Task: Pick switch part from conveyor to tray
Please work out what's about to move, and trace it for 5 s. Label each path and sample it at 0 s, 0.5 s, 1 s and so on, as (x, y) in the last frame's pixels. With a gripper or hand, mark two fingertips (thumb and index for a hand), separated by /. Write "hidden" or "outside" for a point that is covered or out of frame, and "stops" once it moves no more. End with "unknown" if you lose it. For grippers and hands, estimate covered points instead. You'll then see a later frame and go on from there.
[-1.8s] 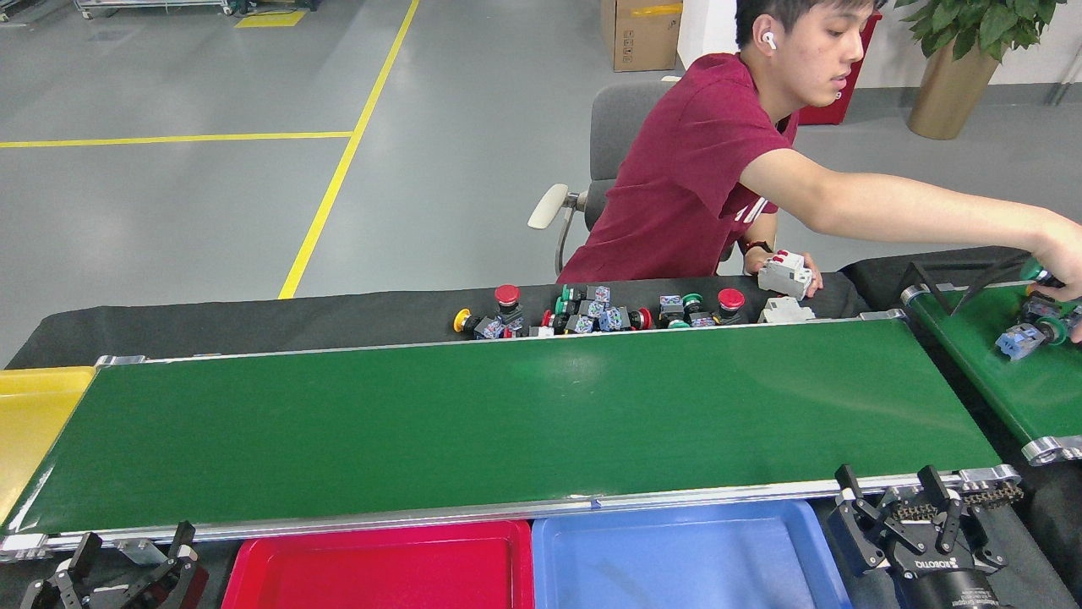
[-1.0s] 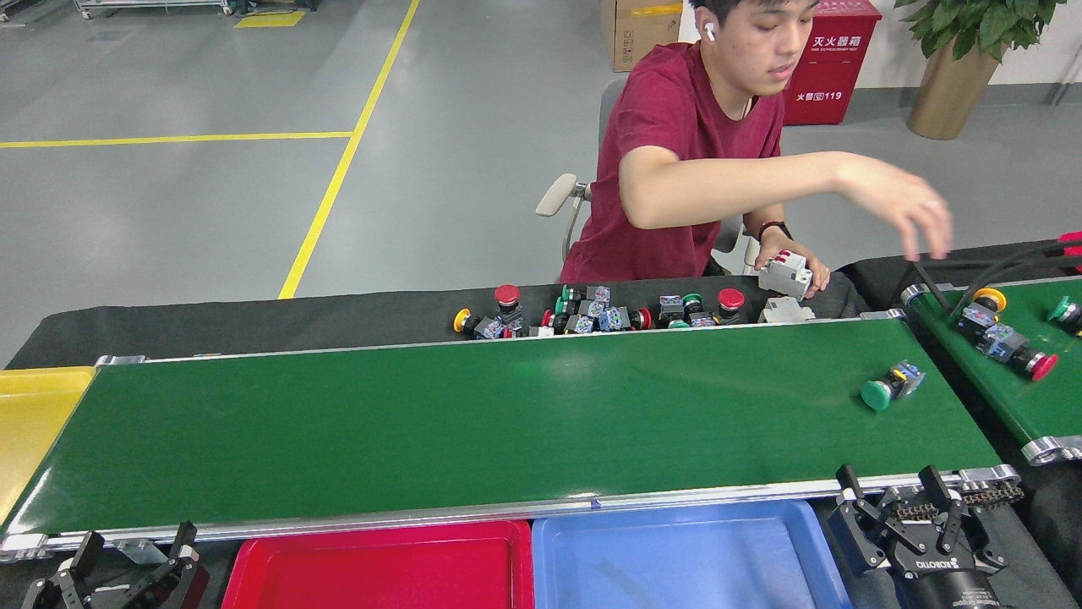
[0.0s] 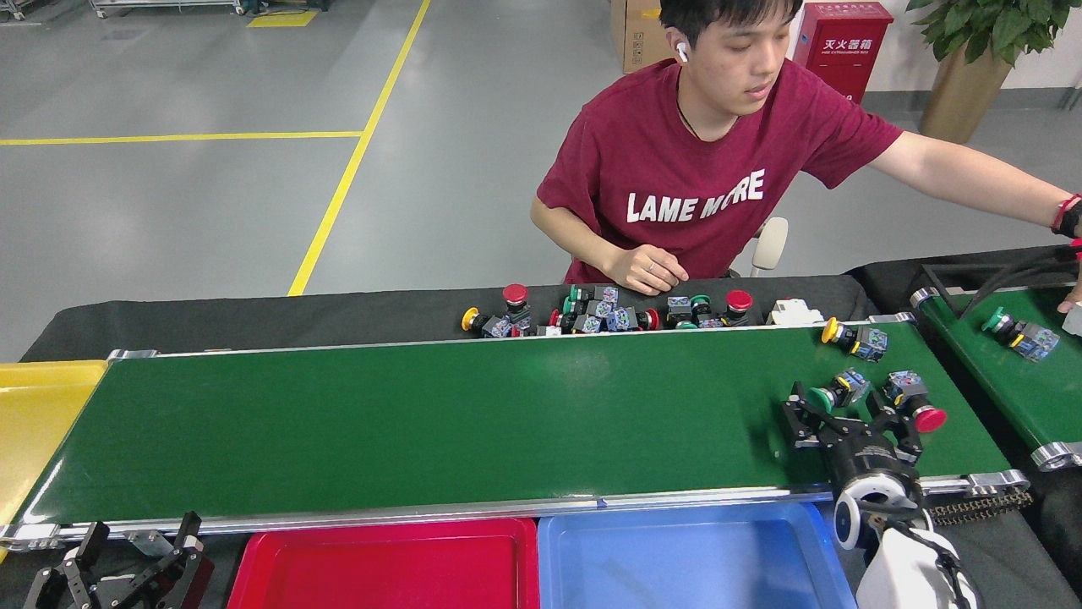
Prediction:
green push-button switch: (840, 391) (793, 382) (647, 414) (523, 524) (465, 568) (460, 570) (462, 569) (463, 568) (462, 568) (435, 563) (412, 558)
red push-button switch: (915, 401) (883, 404) (848, 407) (816, 409) (779, 409) (746, 411) (714, 412) (678, 413) (647, 406) hidden hidden
yellow push-button switch: (855, 338) (828, 341) (796, 343) (766, 345) (732, 345) (701, 346) (671, 349) (643, 350) (614, 350) (582, 352) (550, 354)
green push-button switch: (1021, 333) (993, 344) (928, 374) (881, 387) (847, 390) (813, 391) (782, 392) (751, 393) (722, 394) (686, 396) (652, 398)
white circuit breaker: (1075, 320) (1067, 341) (1043, 351) (1006, 356) (955, 381) (920, 384) (889, 387) (859, 390) (830, 391) (796, 393) (761, 394)
green mushroom-head switch: (680, 315) (682, 315) (683, 315) (681, 312) (702, 292) (922, 325) (992, 369) (938, 392) (908, 393) (874, 394) (841, 396)
green switch with yellow tab: (705, 313) (708, 313) (708, 313) (706, 311) (713, 299) (936, 321) (1011, 338) (949, 354) (908, 367) (877, 369) (846, 371)
red push-button switch: (735, 308) (738, 309) (735, 310) (725, 304) (693, 283) (934, 313) (1027, 334) (978, 339) (940, 345) (908, 350) (877, 354)
hand on the left: (659, 262)/(686, 277) (659, 254)/(688, 267) (654, 259)/(671, 279) (651, 260)/(663, 279) (652, 260)/(669, 274) (654, 261)/(668, 276) (659, 261)/(674, 278) (642, 251)/(659, 262) (622, 284)/(602, 302) (805, 281)/(818, 285) (974, 295)/(1019, 290)
hand on the right: (1062, 308)/(1080, 313) (862, 256)/(879, 268) (712, 281)/(728, 303) (671, 289)/(673, 318) (688, 275)/(684, 288) (895, 316)/(935, 335) (911, 287)/(962, 299) (746, 253)/(760, 262) (632, 281)/(627, 303) (810, 257)/(829, 279) (976, 254)/(1020, 276)
robot's right gripper: (864, 395)/(796, 389) (786, 384)/(785, 384) (682, 385)/(680, 386) (542, 517)/(491, 574) (677, 410)/(618, 436) (879, 507)/(806, 509) (806, 426)/(738, 431) (682, 397)/(659, 401) (632, 398)/(630, 399) (549, 530)/(499, 593) (654, 408)/(595, 440)

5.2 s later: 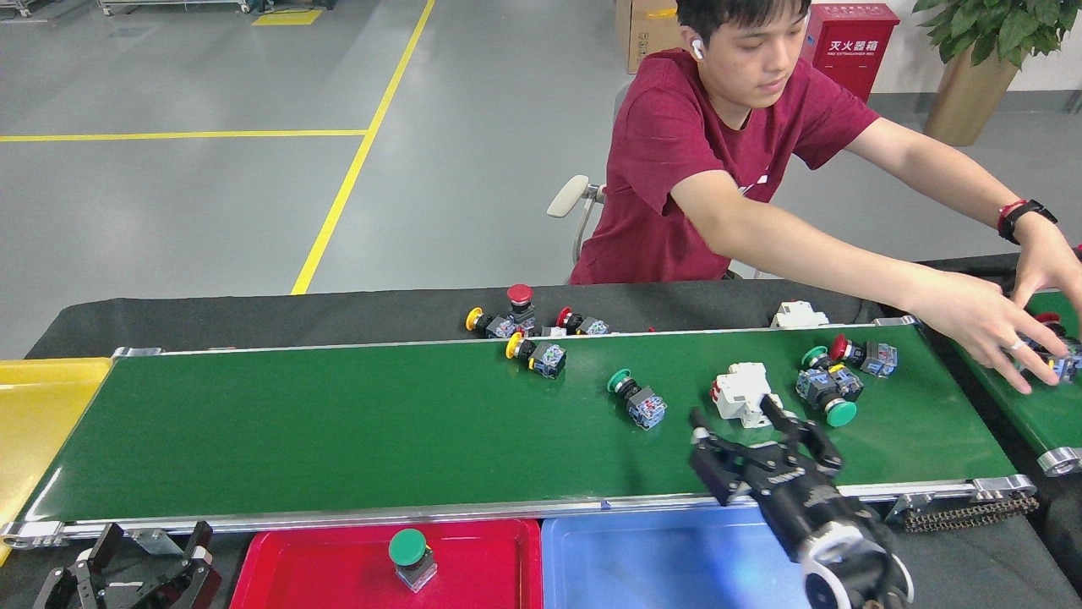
yellow push-button switch: (536, 354) (499, 355) (474, 357) (440, 357) (409, 359) (371, 364) (335, 366) (301, 368) (269, 370) (238, 370) (222, 366)
green push-button switch: (637, 399) (597, 399) (572, 401) (533, 401) (501, 404) (461, 408) (423, 410) (388, 413) (356, 416) (331, 416) (392, 531)
white circuit breaker: (746, 394) (705, 394) (680, 396) (642, 388) (634, 364) (789, 489) (757, 559) (744, 589) (744, 589) (747, 589) (755, 587)
slim white circuit breaker: (798, 315) (791, 313) (798, 313) (806, 309) (1059, 254) (1035, 350) (973, 355) (916, 352) (873, 346) (843, 350) (826, 357)
green mushroom-head switch: (827, 396) (786, 396) (761, 398) (716, 389) (683, 384) (643, 392) (608, 394) (573, 395) (541, 396) (505, 399) (482, 399)
green switch with yellow tab: (832, 372) (793, 372) (768, 374) (734, 376) (702, 376) (664, 379) (628, 380) (594, 383) (562, 384) (527, 387) (504, 386)
red push-button switch: (864, 355) (825, 354) (801, 357) (768, 359) (739, 360) (699, 359) (665, 360) (632, 361) (601, 364) (569, 365) (548, 367)
green push-button switch: (1040, 359) (967, 396) (927, 440) (888, 443) (854, 445) (812, 443) (774, 443) (736, 444) (703, 447) (664, 448) (666, 430)
red push-button switch: (1052, 343) (1005, 342) (967, 357) (956, 381) (930, 389) (888, 386) (852, 386) (818, 387) (787, 390) (754, 393) (733, 397)
green push-button switch: hidden (943, 347) (917, 359) (883, 362) (854, 364) (814, 362) (779, 362) (746, 363) (716, 364) (683, 367) (663, 370)
red mushroom-head switch: (521, 310) (516, 310) (521, 310) (522, 310) (516, 311) (536, 304) (587, 298) (629, 295) (658, 294) (673, 291) (696, 294)
hand on the left: (1006, 347)/(1063, 352) (603, 248)/(599, 264) (571, 277)/(548, 286) (575, 281)/(549, 289) (583, 298)/(541, 284) (567, 298)/(532, 318) (601, 291)/(588, 317) (636, 292)/(629, 319) (668, 291)/(657, 316) (682, 289)/(668, 313) (703, 279)/(692, 303)
hand on the right: (1018, 308)/(1074, 330) (757, 295)/(792, 319) (766, 321)/(788, 320) (772, 315)/(820, 311) (1028, 259)/(1072, 238) (853, 254)/(896, 265) (693, 280)/(713, 300) (641, 287)/(647, 315) (669, 279)/(675, 307) (682, 277)/(687, 303) (703, 272)/(708, 296)
robot's left gripper: (131, 530)/(212, 532) (121, 532)/(203, 532) (126, 528)/(207, 529) (134, 513)/(214, 514) (154, 501)/(233, 505) (204, 488)/(279, 499) (353, 426)/(423, 442) (367, 430)/(433, 442) (345, 418)/(408, 422) (345, 410)/(345, 410) (395, 515)/(420, 543)
robot's right gripper: (783, 408)/(718, 419) (872, 476)/(802, 480) (716, 408)/(651, 420) (653, 393)/(636, 397) (649, 377)/(640, 381) (813, 518)/(801, 529) (833, 554)/(783, 595) (761, 447)/(706, 479) (778, 494)/(715, 510) (691, 432)/(627, 448) (678, 432)/(630, 443)

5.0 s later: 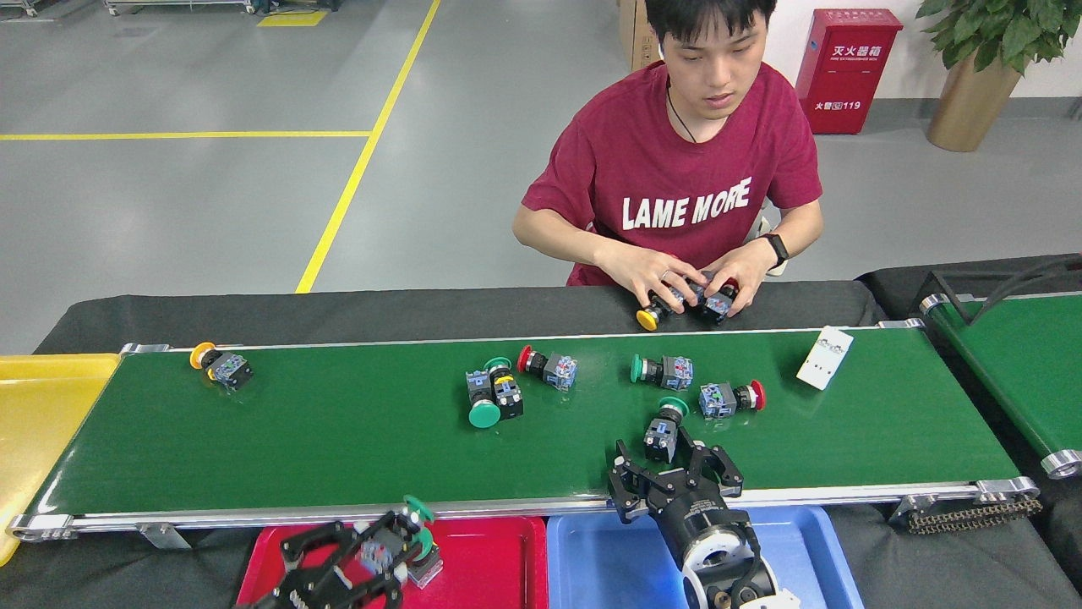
yellow push-button switch: (221, 365) (191, 367) (154, 369) (113, 378) (65, 394) (24, 416) (32, 409) (77, 382) (83, 378) (58, 390) (20, 413)
slim white circuit breaker: (825, 357) (795, 359) (758, 359) (720, 359) (680, 359) (642, 359) (618, 360) (631, 346) (619, 341) (633, 323) (724, 480)
green mushroom-head switch: (482, 399) (450, 401) (412, 403) (372, 406) (329, 411) (295, 404) (283, 401) (349, 520) (398, 598) hidden hidden
green switch with yellow tab: (504, 386) (474, 387) (435, 391) (396, 394) (355, 397) (322, 393) (310, 391) (381, 527) (370, 576) (356, 588) (341, 598)
red push-button switch: (548, 367) (518, 369) (481, 370) (444, 373) (404, 375) (367, 377) (360, 374) (366, 364) (341, 364) (292, 372) (224, 388)
green push-button switch: (666, 430) (643, 426) (570, 474) (488, 546) (476, 554) (471, 555) (478, 552) (499, 545) (500, 545) (489, 548) (470, 553)
red push-button switch: (732, 398) (702, 399) (664, 400) (626, 401) (584, 403) (546, 404) (518, 404) (512, 401) (485, 401) (435, 404) (372, 415)
green push-button switch: (663, 370) (633, 372) (597, 373) (559, 375) (518, 377) (480, 379) (455, 379) (453, 373) (426, 371) (377, 377) (313, 390)
red mushroom-head switch: (697, 294) (921, 189) hidden (948, 373) (911, 382) (871, 379) (846, 385) (847, 400) (818, 402) hidden (702, 390)
hand on the left: (703, 279)/(693, 303) (870, 223)/(914, 212) (954, 314)/(995, 325) (862, 304)/(899, 308) outside outside outside outside outside outside outside
hand on the right: (703, 272)/(708, 296) (890, 173)/(925, 188) (1024, 271)/(1063, 288) (999, 261)/(1052, 279) outside outside outside outside outside outside outside
robot's left gripper: (392, 521)/(422, 555) (272, 548)/(335, 588) (173, 545)/(252, 552) (304, 436)/(374, 450) (309, 424)/(375, 434) (295, 408)/(360, 412) (309, 401)/(310, 401) (349, 521)/(401, 575) (283, 527)/(346, 566) (184, 531)/(260, 539) (142, 429)/(214, 429)
robot's right gripper: (676, 432)/(631, 442) (646, 431)/(643, 432) (588, 491)/(557, 526) (549, 493)/(493, 547) (773, 419)/(705, 431) (834, 482)/(761, 494) (681, 378)/(616, 388) (669, 344)/(608, 349) (623, 333)/(611, 335) (652, 311)/(639, 315) (748, 483)/(733, 502)

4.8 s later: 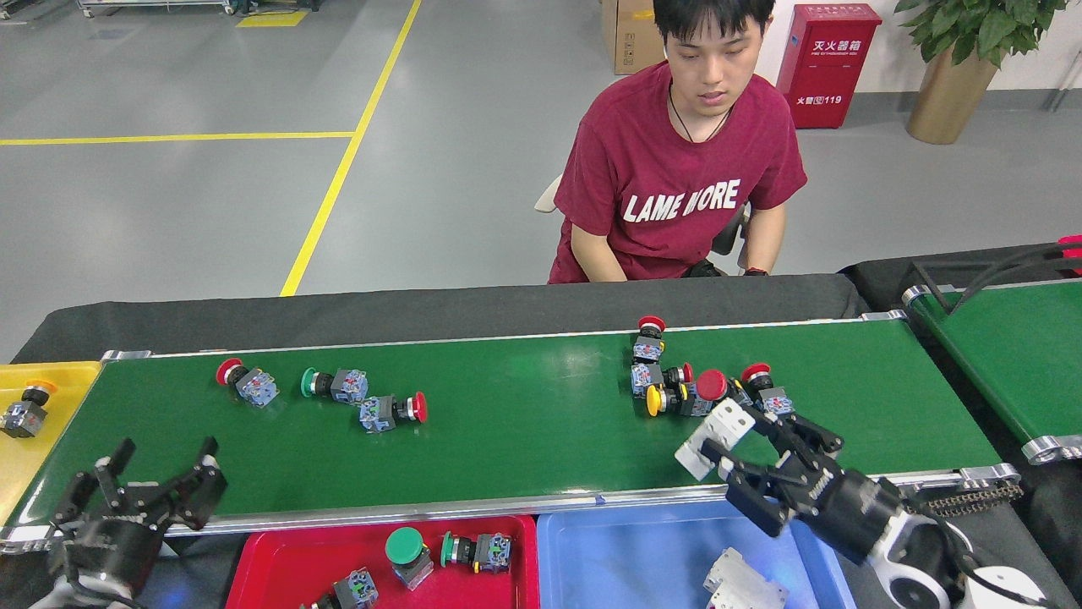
green push-button switch: (409, 558) (391, 566) (384, 568) (384, 568) (400, 562) stops
yellow push-button switch: (29, 409) (4, 419) hidden hidden (10, 420) (17, 414) (20, 413) (14, 416) stops
white circuit breaker: (744, 585) (726, 579) (719, 575) (719, 575) (734, 580) (741, 585) (744, 587) (739, 586) stops
slim white circuit breaker: (715, 438) (738, 550) (729, 563) (728, 562) (745, 568) (754, 574) (755, 575) (751, 573) stops
green switch with yellow tab: (347, 595) (330, 602) (325, 604) (325, 604) (340, 597) (343, 599) (329, 587) (326, 588) stops
red push-button switch: (247, 382) (185, 397) (136, 401) (140, 397) (182, 379) (281, 579) hidden hidden hidden hidden hidden
green push-button switch: (477, 552) (459, 556) (451, 558) (452, 558) (468, 553) stops
red push-button switch: (394, 411) (336, 422) (289, 430) (254, 433) (254, 425) (222, 426) (190, 427) (147, 432) (107, 437) (81, 437) (138, 421)
green push-button switch: (335, 386) (276, 397) (235, 396) (202, 397) (231, 383) (202, 382) (173, 383) (132, 388) (92, 394) (49, 406) (30, 419)
red mushroom-head switch: (724, 391) (667, 389) (622, 391) (588, 394) (577, 399) (545, 404) (513, 406) (471, 409) (430, 412) (388, 418) (358, 419)
hand on the left: outside outside outside outside (683, 164)/(680, 181) (632, 203)/(639, 218) outside outside outside outside outside
robot's left gripper: (140, 442)/(215, 443) (146, 427)/(217, 421) (127, 398)/(198, 387) (154, 396)/(160, 395) (211, 395)/(215, 396) (270, 566)/outside (140, 559)/(219, 575) (89, 514)/(171, 512) (81, 444)/(156, 434) (74, 428)/(129, 415) (133, 404)/(137, 403)
robot's right gripper: (726, 428)/(715, 439) (771, 518)/(734, 574) (828, 419)/(787, 456) (820, 416)/(763, 427) (874, 454)/(804, 464) (870, 452)/(799, 463) (865, 416)/(791, 424) (860, 435)/(786, 443) (861, 442)/(787, 450) (839, 444)/(766, 454) (837, 444)/(765, 454)

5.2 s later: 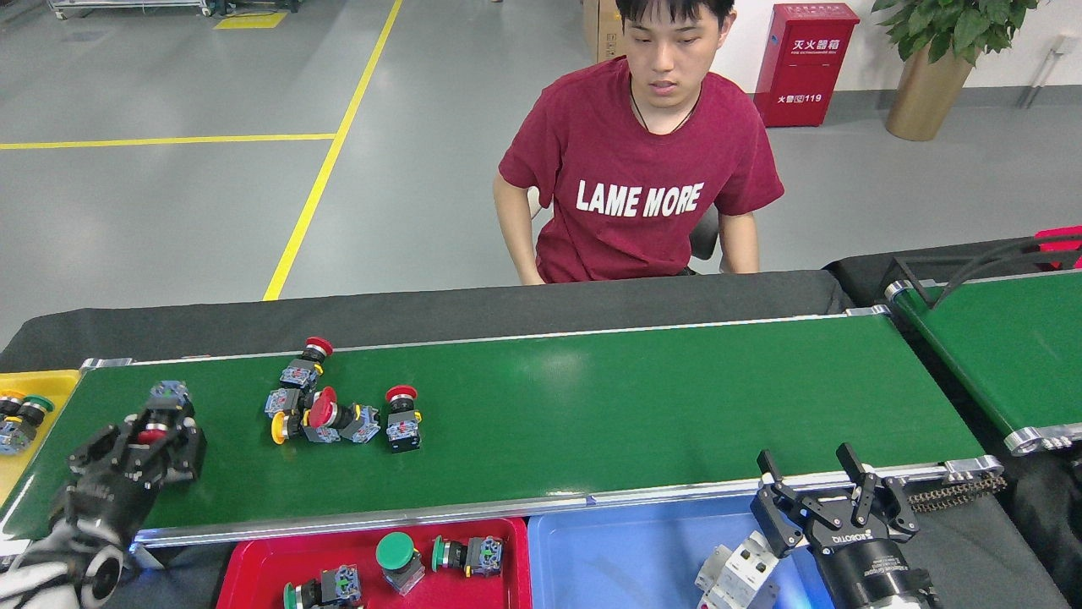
red mushroom-head switch: (345, 420) (316, 420) (279, 423) (235, 428) (202, 431) (186, 424) (190, 426) (216, 503) (250, 604) hidden hidden
robot's left gripper: (189, 421)/(193, 422) (269, 585)/outside (99, 578)/(186, 581) (167, 476)/(242, 486) (183, 454)/(253, 459) (163, 439)/(232, 439) (207, 414)/(215, 414) (237, 455)/(244, 456) (283, 589)/outside (206, 570)/(273, 589) (83, 583)/(169, 577)

